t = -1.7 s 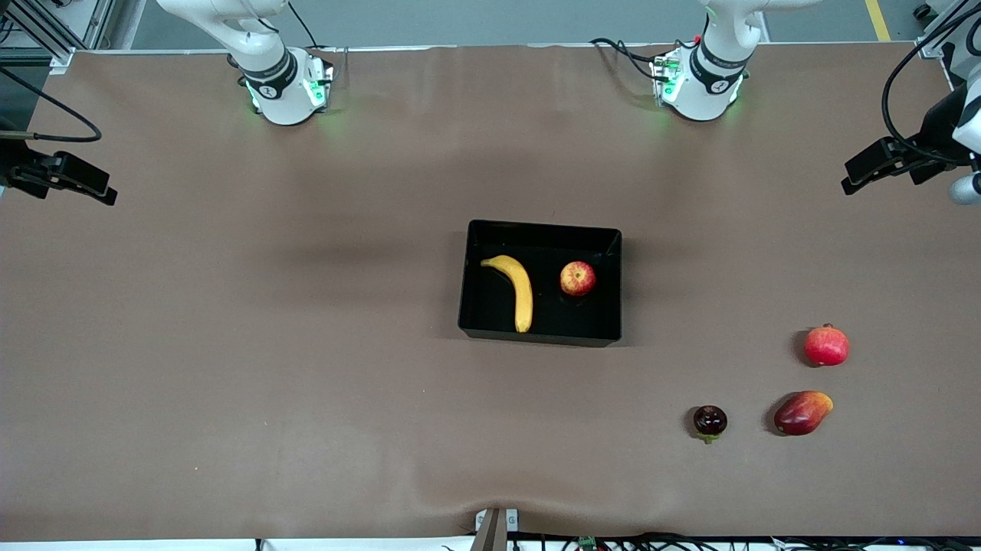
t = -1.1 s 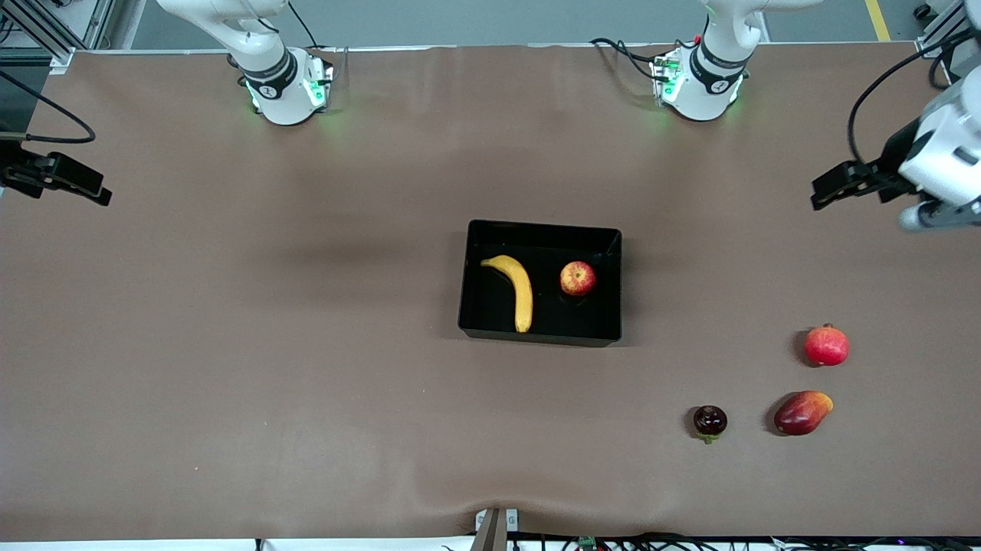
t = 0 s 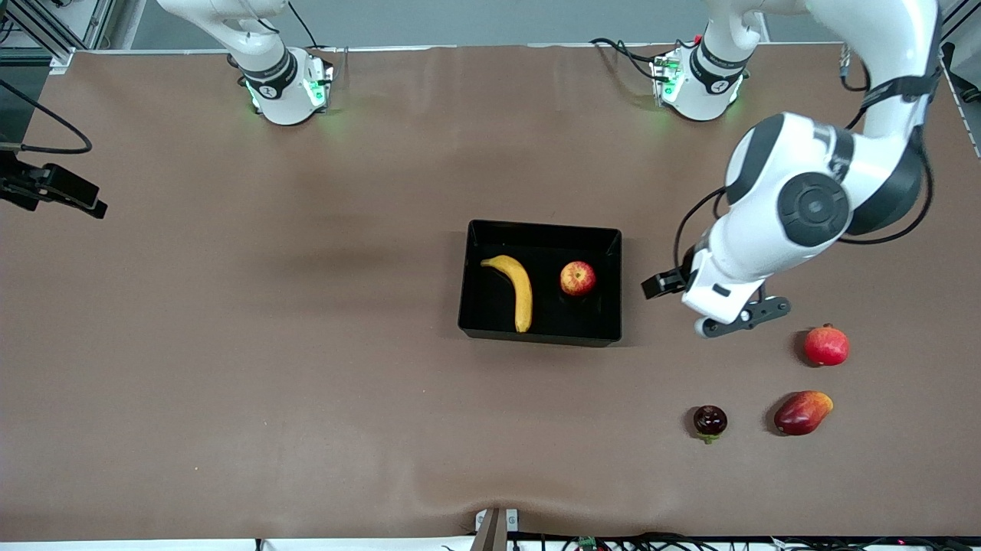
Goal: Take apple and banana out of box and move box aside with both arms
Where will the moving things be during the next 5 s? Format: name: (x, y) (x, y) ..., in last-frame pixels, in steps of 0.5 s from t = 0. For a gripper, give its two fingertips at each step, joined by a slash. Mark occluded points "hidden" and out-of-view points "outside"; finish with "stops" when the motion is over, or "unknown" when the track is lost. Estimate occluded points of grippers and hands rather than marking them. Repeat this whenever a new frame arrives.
red-yellow apple: (578, 279) (578, 279) (578, 279) (578, 279) hidden hidden hidden hidden hidden (675, 309) (739, 324)
robot's left gripper: (652, 292)/(701, 278) (611, 308)/(653, 284) (604, 321)/(638, 289) (593, 324)/(623, 290) (584, 315)/(612, 283) (565, 300)/(595, 272) (565, 290)/(596, 264) (568, 288)/(593, 267) (576, 299)/(606, 278) (673, 327)/(708, 308) (735, 330)/(772, 315)
robot's right gripper: (39, 205)/(102, 212) (44, 207)/(106, 214) (47, 209)/(108, 216) (49, 212)/(110, 219) (50, 213)/(111, 220) (53, 215)/(113, 222) (58, 219)/(118, 227) (64, 224)/(123, 231) stops

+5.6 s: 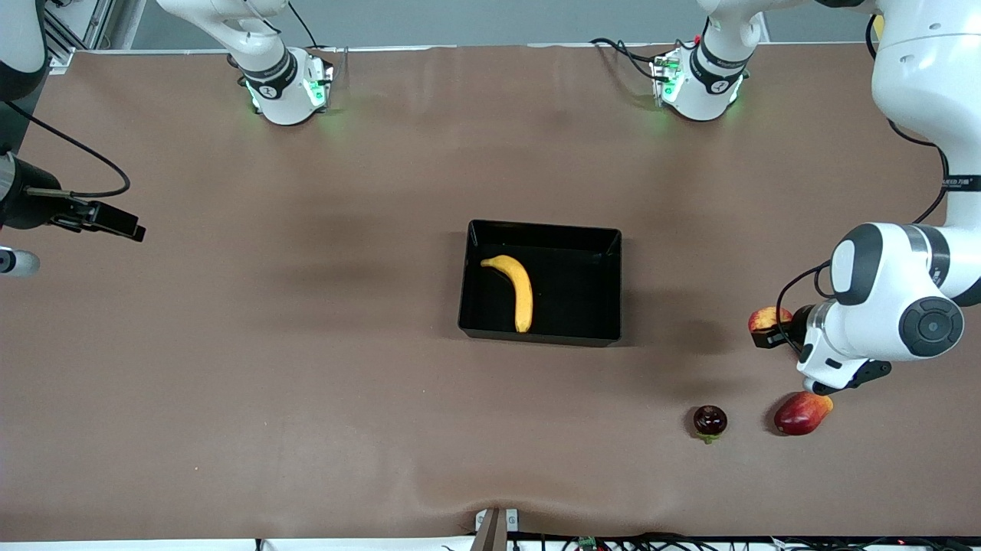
red-yellow apple: (769, 326) (765, 332) (761, 337) (759, 348) (758, 355) hidden hidden hidden (757, 355) stops
robot's left gripper: (758, 334)/(793, 322) (762, 345)/(794, 333) (751, 349)/(782, 337) (750, 353)/(781, 343) (747, 365)/(780, 356) (715, 357)/(759, 348) (616, 320)/(661, 310) (526, 301)/(571, 299) (503, 297)/(543, 298) (488, 283)/(527, 285) (495, 285)/(525, 285)
robot's right gripper: (84, 226)/(140, 235) (93, 237)/(148, 247) (109, 262)/(160, 272) (110, 287)/(158, 300) (123, 295)/(170, 307) (135, 297)/(180, 309) (137, 298)/(182, 310) (137, 298)/(182, 310) (136, 298)/(181, 310) (147, 302)/(190, 314) (164, 313)/(204, 326)

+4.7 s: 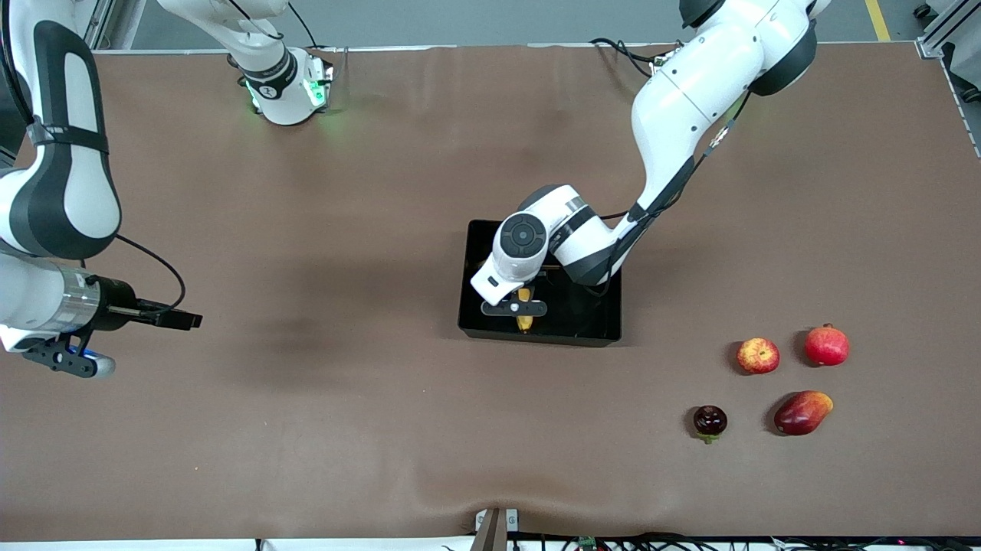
yellow banana: (517, 288) (513, 287) (512, 288) (522, 303) (550, 305) (629, 299) (694, 289) (735, 279) (738, 276) (731, 273) (724, 270)
black box: (541, 283) (539, 283) (538, 285) (541, 296) (542, 303) (543, 305) (543, 305) (543, 305) (542, 305) (524, 311) (450, 318)
robot's left gripper: (489, 283)/(528, 284) (496, 288)/(529, 288) (503, 293)/(538, 292) (515, 303)/(532, 303) (543, 321)/(562, 319) (632, 313)/(653, 310) (697, 301)/(717, 297) (740, 288)/(760, 286) (735, 287)/(755, 285) (730, 282)/(749, 280) (721, 279)/(740, 277)
robot's right gripper: (155, 308)/(197, 320) (166, 322)/(206, 335) (191, 342)/(231, 353) (234, 341)/(276, 347) (271, 335)/(315, 338) (327, 326)/(373, 323) (403, 337)/(446, 327) (442, 333)/(483, 323) (453, 327)/(480, 322) (457, 329)/(458, 328) (353, 330)/(355, 330)

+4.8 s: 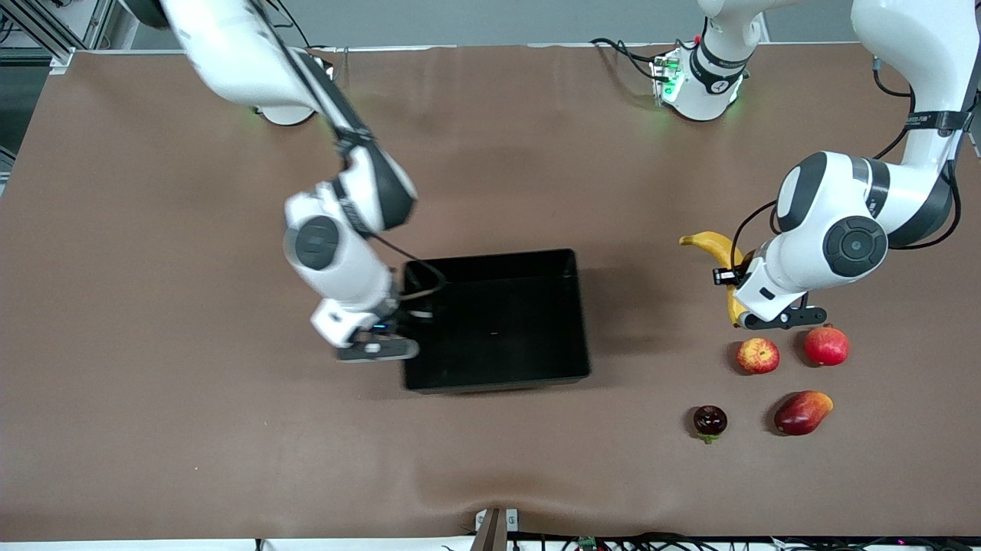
yellow banana: (725, 271) (722, 267) (719, 264) (717, 262) (737, 266) (745, 280) (748, 291) (751, 297) stops
black box: (494, 321) (377, 312) (260, 302) (183, 308) (175, 326) (183, 336) stops
robot's left gripper: (723, 281)/(742, 279) (721, 276)/(740, 274) (718, 272)/(736, 270) (713, 270)/(731, 268) (733, 275)/(749, 269) (747, 286)/(759, 275) (754, 301)/(764, 290) (752, 304)/(762, 292) (750, 319)/(776, 291) (770, 319)/(804, 289) (776, 320)/(817, 294)
robot's right gripper: (411, 336)/(412, 336) (255, 315)/(257, 315) (152, 304)/(153, 304) (108, 313)/(109, 313) (108, 326)/(109, 326) (121, 340)/(124, 340) (62, 364)/(98, 358) (53, 385)/(108, 369) (91, 345)/(145, 335) (68, 258)/(125, 257) (67, 194)/(126, 196)

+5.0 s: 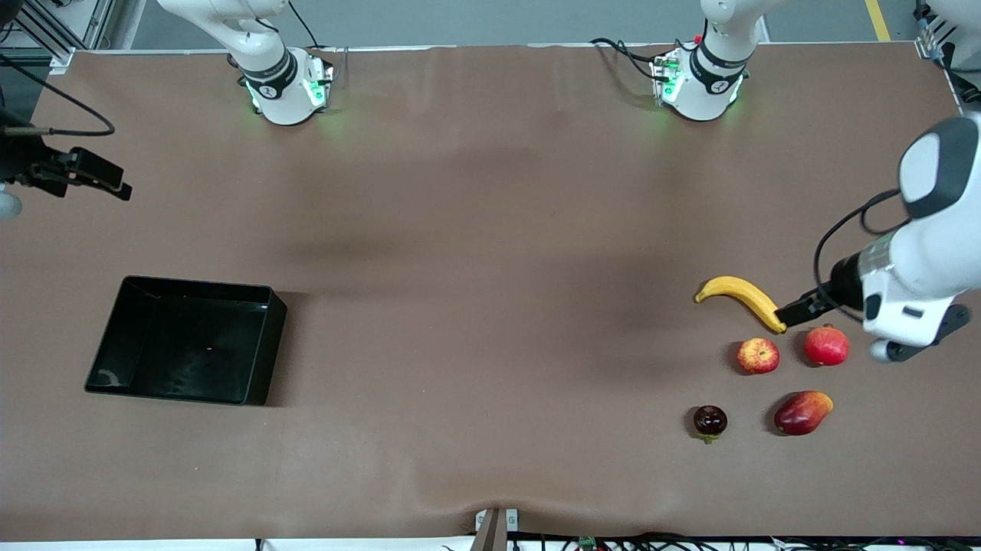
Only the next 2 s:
robot's left gripper: (778, 318)/(821, 293) (852, 269)/(912, 255) (852, 226)/(919, 213) (866, 180)/(936, 168) (862, 174)/(932, 163)
robot's right gripper: (68, 192)/(127, 195) (42, 179)/(103, 184) (38, 180)/(101, 185) (32, 183)/(96, 186) (35, 188)/(98, 191)

